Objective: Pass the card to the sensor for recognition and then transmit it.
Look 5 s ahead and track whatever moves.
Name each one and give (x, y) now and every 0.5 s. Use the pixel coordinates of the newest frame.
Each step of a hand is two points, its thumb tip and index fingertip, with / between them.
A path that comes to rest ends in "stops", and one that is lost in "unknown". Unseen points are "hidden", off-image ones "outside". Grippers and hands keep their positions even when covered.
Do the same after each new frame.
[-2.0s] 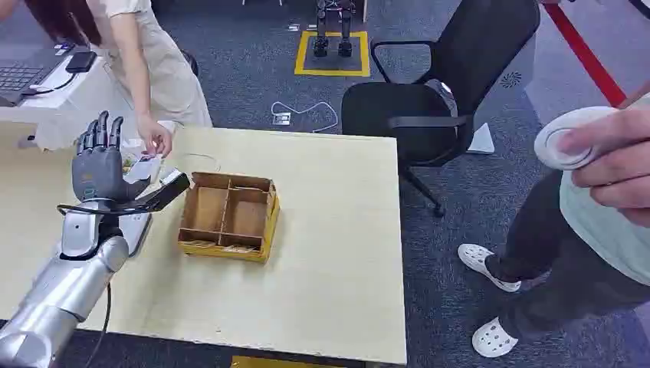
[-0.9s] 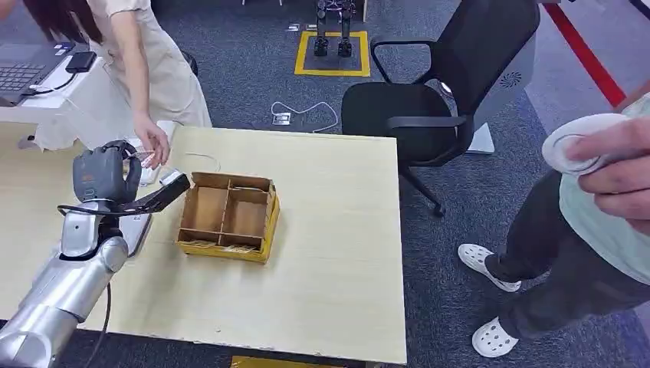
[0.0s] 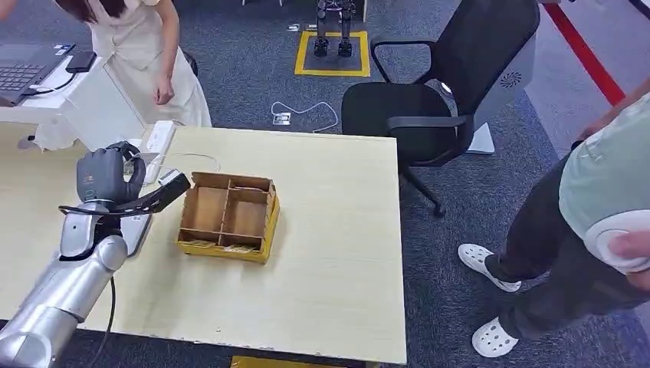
white ID card: (142, 160) (122, 179) (110, 199) (118, 214) (121, 227) (122, 232) (115, 228) (102, 225) (106, 234) (111, 241) hidden
white handheld controller: (627, 242) (628, 262) (624, 281) (613, 293) (611, 310) (614, 328) (603, 345) (576, 357) (557, 348) (551, 340) (557, 336)
left robot hand: (139, 160)/(138, 153) (120, 180)/(120, 172) (107, 199)/(108, 192) (116, 217)/(118, 210) (123, 229)/(125, 222) (127, 234)/(128, 226) (119, 230)/(119, 222) (106, 227)/(105, 219) (109, 236)/(107, 228) (117, 246)/(115, 237) (127, 261)/(124, 252)
human hand (woman in white) on the left: (155, 97)/(159, 103) (143, 100)/(147, 106) stops
human hand (holding controller) on the right: (640, 234)/(609, 246) (642, 254)/(611, 267) (632, 271)/(602, 285) (616, 271)/(589, 297) (607, 282)/(590, 316) (599, 300)/(597, 337) (577, 320)/(593, 354) (549, 336)/(572, 365) (535, 326)/(537, 360) (540, 319)/(531, 351) (544, 315)/(536, 345)

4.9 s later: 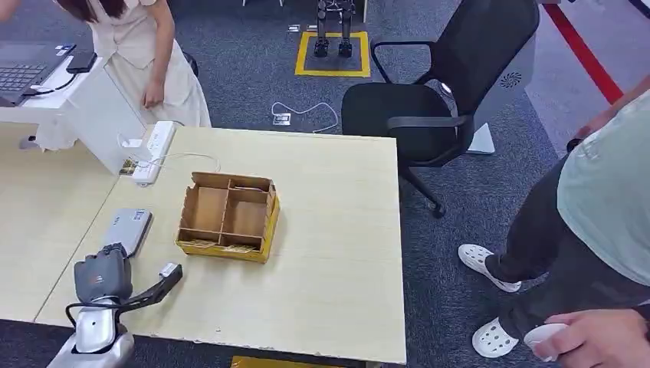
white ID card: hidden (123, 265) (124, 227) (109, 147) (125, 119) (133, 117) (162, 110) (209, 127) (201, 133) stops
white handheld controller: (556, 342) (565, 314) (642, 99) (583, 33) (545, 26) (534, 60) (554, 53) (638, 28) hidden hidden hidden
left robot hand: (126, 259)/(123, 250) (131, 267)/(128, 258) (128, 227)/(122, 219) (108, 147)/(103, 139) (126, 119)/(121, 111) (133, 120)/(128, 113) (149, 139)/(117, 100) (142, 168)/(136, 106) (130, 177)/(145, 107) (125, 191)/(141, 125) (115, 230)/(142, 167)
human hand (woman in white) on the left: (143, 100)/(147, 107) (146, 101)/(150, 107) (145, 101)/(149, 107) (141, 65)/(145, 73) (119, 90)/(149, 117) (140, 111)/(144, 122) (164, 105)/(163, 114) (206, 115)/(215, 116) (196, 124)/(205, 125) (192, 115)/(202, 124) (183, 106)/(190, 114)
human hand (holding controller) on the right: (545, 321)/(534, 351) (538, 288)/(541, 323) outside (557, 2)/(548, 54) (520, 10)/(520, 59) (538, 36)/(503, 60) (547, 38)/(509, 57) (630, 15)/(597, 41) outside outside outside

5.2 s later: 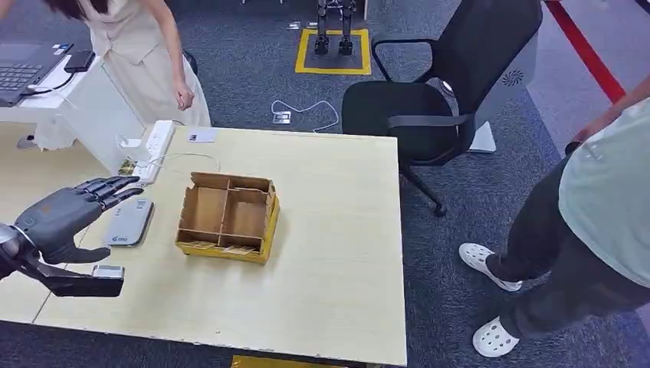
white handheld controller: hidden hidden (640, 112) (626, 128) (617, 141) (617, 144) (617, 147) (619, 151) (622, 152) stops
left robot hand: (110, 251)/(143, 190) (133, 271)/(163, 211) (175, 274)/(195, 216) (200, 269)/(214, 211) (204, 264)/(215, 207) (201, 261)/(211, 204) (198, 258)/(207, 200) (196, 249)/(201, 211) (194, 239)/(197, 230) stops
human hand (woman in white) on the left: (179, 103)/(184, 108) (147, 103)/(152, 109) (141, 104)/(145, 110) stops
human hand (holding controller) on the right: outside outside (640, 102)/(612, 118) (628, 115)/(596, 134) (620, 126)/(586, 148) (621, 128)/(587, 152) (622, 131)/(589, 156) (623, 135)/(591, 162) (627, 138)/(595, 162) stops

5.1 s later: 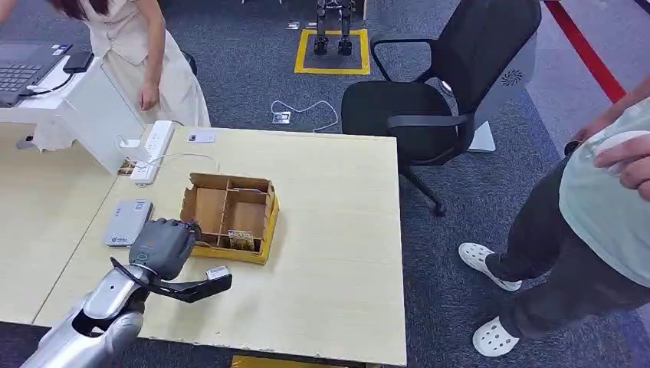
gold hotel key card: (198, 243) (201, 238) (201, 238) (201, 238) (201, 238) (199, 240) (198, 242) (199, 240) (196, 244) (194, 241) (177, 216)
white handheld controller: (624, 153) (623, 156) (616, 149) (611, 155) (607, 159) (610, 163) (613, 167) (615, 165) (616, 166) (622, 158) hidden
left robot hand: (194, 238)/(199, 232) (197, 258)/(205, 202) (198, 259)/(205, 203) (197, 257)/(207, 201) (197, 254)/(207, 202) (195, 250)/(203, 217) (194, 246)/(199, 232) (195, 251)/(201, 227) (192, 244)/(196, 235) (189, 241)/(193, 232) (165, 216)/(168, 205)
human hand (woman in white) on the left: (140, 103)/(144, 109) (140, 103)/(144, 109) (140, 103)/(144, 109) (152, 111)/(156, 118) (159, 121)/(163, 129) (147, 135)/(153, 142) (135, 148)/(142, 155) (164, 102)/(170, 107) (155, 101)/(160, 106) (158, 100)/(164, 105) (158, 95)/(164, 100)
human hand (holding controller) on the right: (627, 140)/(594, 162) (625, 142)/(592, 165) (620, 134)/(587, 158) (615, 139)/(582, 163) (612, 143)/(579, 168) (615, 147)/(582, 172) (617, 151)/(585, 177) (620, 150)/(589, 176) (622, 151)/(591, 178) (628, 143)/(597, 169) outside

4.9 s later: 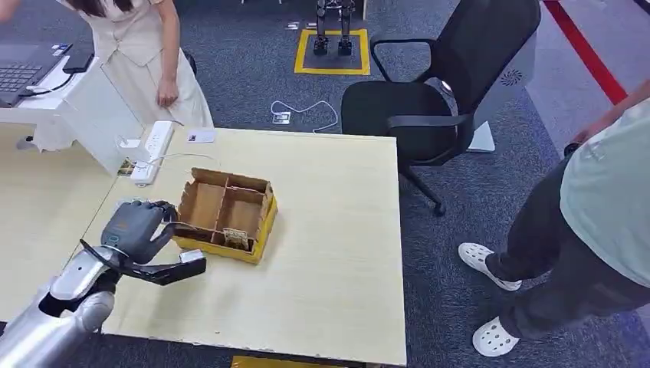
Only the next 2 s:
gold hotel key card: (184, 227) (150, 172) (148, 154) (146, 137) (144, 119)
left robot hand: (172, 227)/(175, 216) (139, 174)/(141, 165) (136, 159)/(136, 144) (132, 143)/(132, 123) (129, 128)/(127, 103)
human hand (woman in white) on the left: (158, 100)/(164, 105) (157, 76)/(165, 81) (154, 88)/(161, 94) (151, 101)/(157, 106) (148, 113)/(153, 119)

